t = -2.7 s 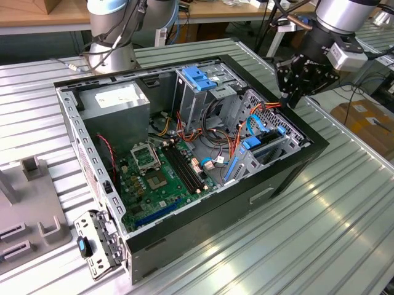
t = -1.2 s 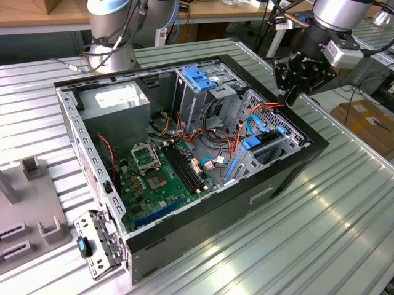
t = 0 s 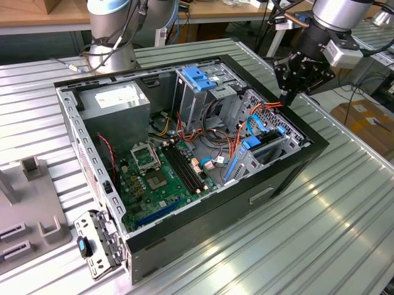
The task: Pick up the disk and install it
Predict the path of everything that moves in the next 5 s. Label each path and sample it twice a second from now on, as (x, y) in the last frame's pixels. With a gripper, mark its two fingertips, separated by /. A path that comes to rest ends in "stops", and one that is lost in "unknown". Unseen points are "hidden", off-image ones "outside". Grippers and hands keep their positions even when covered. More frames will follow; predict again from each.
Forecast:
black SATA power connector with coloured wires: (285, 104) (285, 104) (285, 104) (285, 104) (285, 104) (285, 103) (287, 101) (285, 101) (281, 103) (276, 107) (274, 108)
gripper: (282, 100)/(287, 101) (282, 100)/(287, 101) (281, 100)/(288, 101) (283, 101)/(286, 101) (283, 101)/(286, 101) (283, 100)/(286, 101) (285, 97)/(288, 98) (284, 98)/(286, 98) (278, 100)/(281, 100) (273, 102)/(276, 102) (273, 103)/(275, 103)

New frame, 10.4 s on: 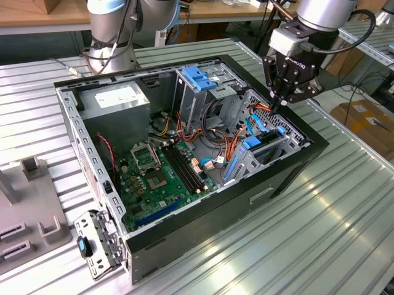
black SATA power connector with coloured wires: (272, 111) (271, 110) (270, 109) (269, 108) (269, 110) (270, 114) (271, 120) (271, 122) (271, 124) stops
gripper: (275, 107)/(277, 109) (275, 107)/(277, 109) (272, 105)/(274, 107) (271, 104)/(273, 106) (271, 104)/(273, 106) (273, 110)/(275, 113) (275, 116)/(276, 119) (274, 117)/(276, 119) (274, 119)/(276, 122) stops

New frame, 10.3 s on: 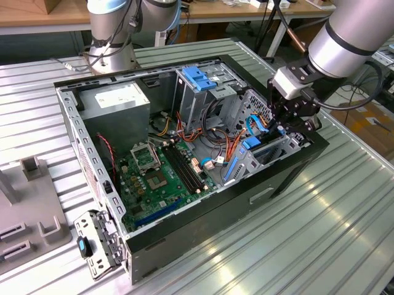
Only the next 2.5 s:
gripper: (270, 127)/(272, 130) (270, 127)/(272, 130) (269, 126)/(273, 131) (271, 124)/(275, 129) (274, 118)/(278, 123) (274, 117)/(278, 123)

